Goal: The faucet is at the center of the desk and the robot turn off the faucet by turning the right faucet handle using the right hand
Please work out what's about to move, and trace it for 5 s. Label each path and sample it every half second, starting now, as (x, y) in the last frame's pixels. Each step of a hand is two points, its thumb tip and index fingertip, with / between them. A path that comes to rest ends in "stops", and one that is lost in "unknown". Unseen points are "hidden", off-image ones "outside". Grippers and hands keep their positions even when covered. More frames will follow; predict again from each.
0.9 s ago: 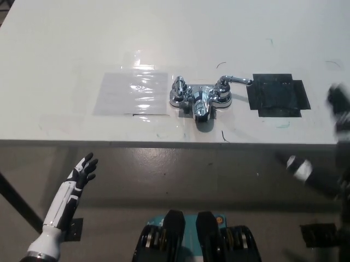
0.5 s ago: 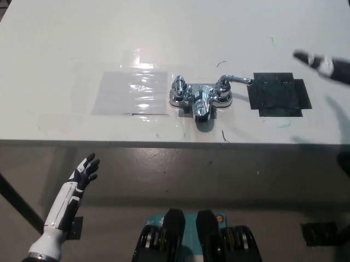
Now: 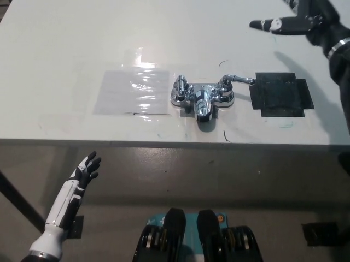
chrome faucet lever handle: (235, 82) (234, 82) (234, 82) (234, 82) (234, 82) (232, 82) (230, 82) (225, 83) (221, 84) stops
right robot hand: (250, 25)/(273, 0) (237, 50)/(253, 5) (223, 66)/(237, 24) (214, 77)/(226, 38) (215, 88)/(227, 50) (212, 93)/(225, 57) (210, 91)/(224, 55) (201, 93)/(217, 56) (193, 92)/(215, 52) (186, 87)/(220, 49) (182, 77)/(227, 49)

